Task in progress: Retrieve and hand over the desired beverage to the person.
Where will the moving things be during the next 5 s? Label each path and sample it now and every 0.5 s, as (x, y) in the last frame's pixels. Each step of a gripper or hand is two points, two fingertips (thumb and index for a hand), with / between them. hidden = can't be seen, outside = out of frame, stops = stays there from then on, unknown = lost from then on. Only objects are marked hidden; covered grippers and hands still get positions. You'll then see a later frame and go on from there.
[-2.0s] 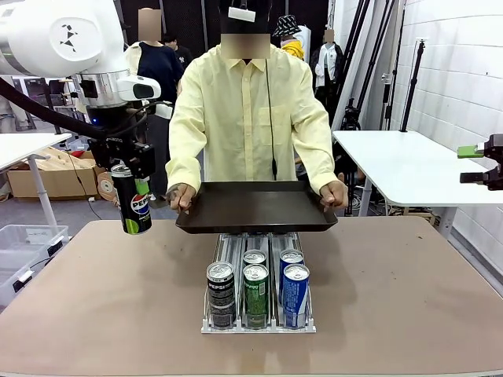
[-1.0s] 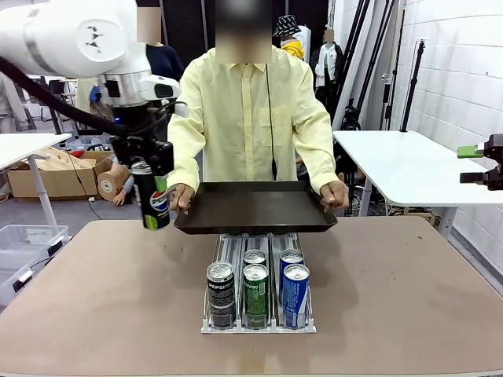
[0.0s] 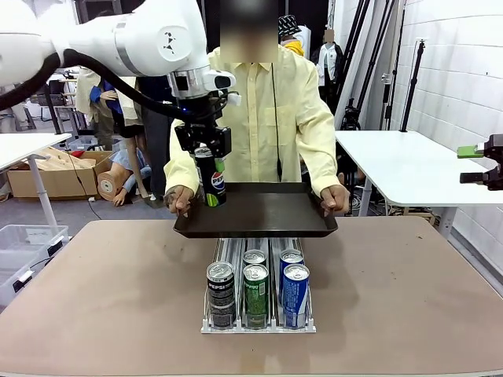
black Pepsi can: (211, 177) (216, 181) (216, 190) (216, 193) (215, 193) (216, 193) (217, 195) (217, 195) (218, 195) (218, 193) (219, 190)
robot's left gripper: (218, 170)/(199, 167) (224, 175)/(206, 172) (224, 183)/(206, 180) (224, 188)/(207, 184) (224, 188)/(206, 184) (226, 186)/(204, 181) (229, 173)/(202, 167) (229, 173)/(201, 167) (229, 173)/(201, 167) (229, 173)/(201, 167) (224, 155)/(195, 152)

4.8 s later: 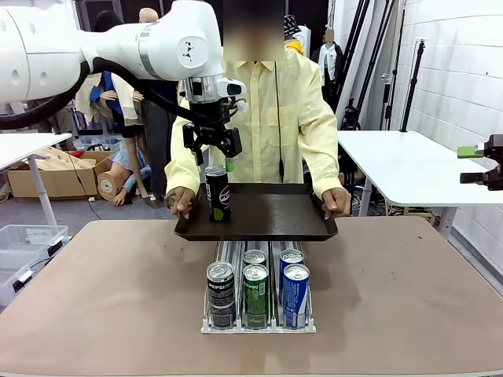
black Pepsi can: (219, 193) (219, 184) (222, 159) (226, 142) (228, 152) (230, 165) (231, 168) (229, 167) stops
dark serving tray: (256, 212) (257, 204) (258, 179) (257, 161) (256, 168) (256, 178) (255, 181) (253, 181) stops
green Chilsung can: hidden (282, 212) (282, 212) (282, 212) (282, 212) (282, 212) (282, 212) (282, 212) (283, 212) (285, 201) (288, 172)
hand on the left: (182, 209)/(176, 214) (182, 200)/(177, 204) (187, 173)/(181, 180) (195, 154)/(191, 161) (202, 163)/(197, 169) (206, 175)/(201, 180) (207, 179)/(202, 183) (206, 177)/(201, 182) (205, 177)/(200, 181) stops
hand on the right: (330, 207)/(339, 212) (331, 199)/(339, 204) (328, 173)/(336, 179) (318, 156)/(325, 162) (309, 163)/(315, 168) (304, 172)/(311, 177) (298, 178)/(308, 186) (283, 188)/(298, 198) (275, 193)/(293, 204) (276, 185)/(296, 194) (281, 157)/(300, 165)
robot's left gripper: (228, 170)/(200, 164) (218, 119)/(188, 126) (175, 102)/(151, 122) (122, 114)/(110, 144) (102, 148)/(97, 179) (94, 162)/(93, 193) stops

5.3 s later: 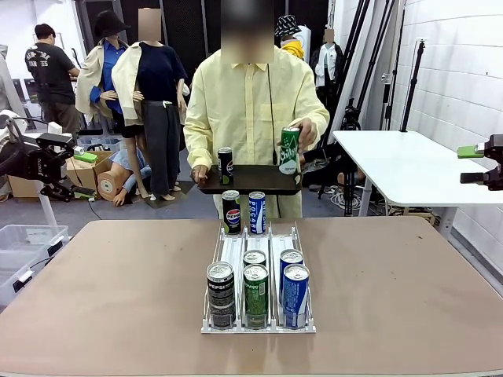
green Chilsung can: (289, 151) (291, 141) (292, 141) (292, 142) (292, 148) (288, 174) (284, 201) (282, 212) stops
hand on the right: (286, 130)/(301, 141) (282, 132)/(302, 129) (283, 132)/(304, 128) (283, 132)/(304, 129) (282, 137)/(303, 135) (279, 161)/(299, 164) (276, 184)/(295, 192) (281, 187)/(295, 197) (291, 177)/(298, 186) (297, 169)/(301, 178) (299, 167)/(304, 175)

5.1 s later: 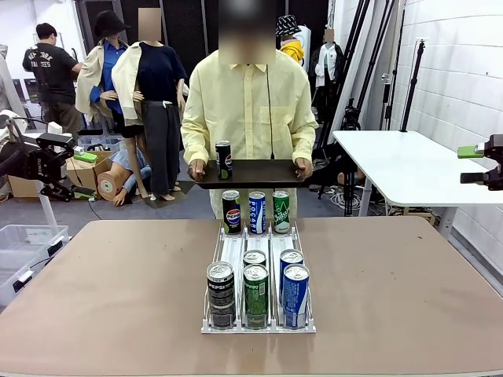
robot's right gripper: (460, 179)/(458, 154) (447, 177)/(445, 152) (391, 175)/(386, 152) (344, 188)/(330, 172) (314, 210)/(294, 201) (292, 229)/(268, 232) (280, 244)/(256, 253) (273, 248)/(247, 262) (275, 255)/(244, 269) (271, 264)/(237, 277) (274, 262)/(241, 278)

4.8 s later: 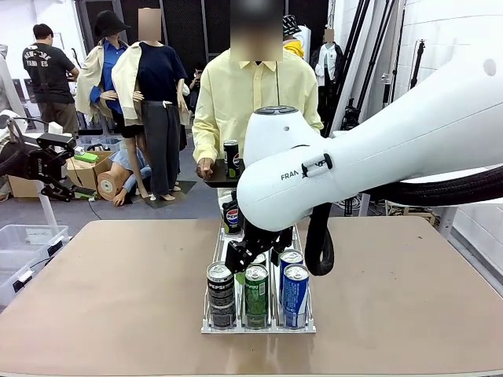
green Chilsung can: (256, 296) (256, 296) (256, 296) (256, 296) (256, 296) (256, 296) (256, 296) (257, 295) (258, 295) (258, 295) (261, 269)
robot's right gripper: (273, 264)/(240, 279) (272, 264)/(239, 279) (272, 268)/(239, 283) (273, 268)/(240, 283) (273, 269)/(240, 283) (271, 274)/(238, 288) (271, 278)/(242, 291) (266, 282)/(245, 292) (266, 283)/(246, 292) (266, 282)/(246, 291) (265, 259)/(244, 267)

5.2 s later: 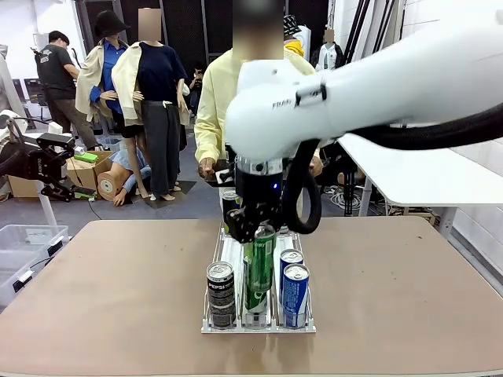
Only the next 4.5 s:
black Pepsi can: (233, 159) (233, 159) (233, 159) (233, 158) (232, 156) (228, 153) (224, 149) (221, 167) (218, 181) (217, 182)
dark serving tray: (259, 173) (259, 172) (260, 172) (260, 172) (259, 170) (257, 168) (255, 166) (256, 186) (256, 200) (256, 202)
green Chilsung can: (262, 258) (304, 217) (369, 206) (407, 216) (414, 221) (413, 222) (413, 222) (413, 222) (411, 222) (379, 199)
hand on the left: (208, 170)/(203, 175) (208, 169)/(204, 175) (208, 169)/(204, 175) (209, 169)/(204, 175) (207, 168)/(202, 173) (200, 165)/(196, 171) (194, 162)/(189, 169) (188, 184)/(183, 189) (183, 199)/(176, 204) (181, 202)/(175, 206)
hand on the right: (311, 165)/(314, 173) outside (310, 164)/(314, 172) (310, 164)/(314, 172) (311, 162)/(315, 171) (313, 160)/(318, 168) (315, 157)/(320, 166) (325, 176)/(331, 183) (330, 189)/(336, 195) (329, 190)/(336, 196)
robot's right gripper: (271, 245)/(250, 253) (313, 203)/(294, 211) (378, 192)/(363, 200) (417, 204)/(402, 213) (420, 209)/(404, 220) (419, 208)/(403, 218) (419, 208)/(403, 218) (419, 208)/(403, 218) (419, 209)/(403, 219) (387, 187)/(373, 196)

